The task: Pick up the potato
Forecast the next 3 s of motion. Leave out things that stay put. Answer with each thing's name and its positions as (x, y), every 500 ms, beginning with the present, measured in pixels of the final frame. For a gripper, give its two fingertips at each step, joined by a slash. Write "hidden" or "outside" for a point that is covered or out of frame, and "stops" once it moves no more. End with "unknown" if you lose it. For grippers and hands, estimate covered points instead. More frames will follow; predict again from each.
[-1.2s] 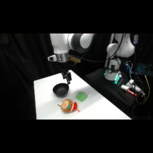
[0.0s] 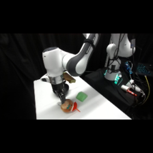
brown plush toy with red hat: (69, 106) (69, 106) (70, 106) (70, 106) (69, 100) (67, 95) (66, 91)
robot gripper: (63, 104)/(59, 97) (66, 106)/(62, 99) (69, 108)/(65, 101) (71, 109)/(68, 103) (70, 104)/(67, 98) (68, 98)/(66, 93) (67, 94)/(65, 89)

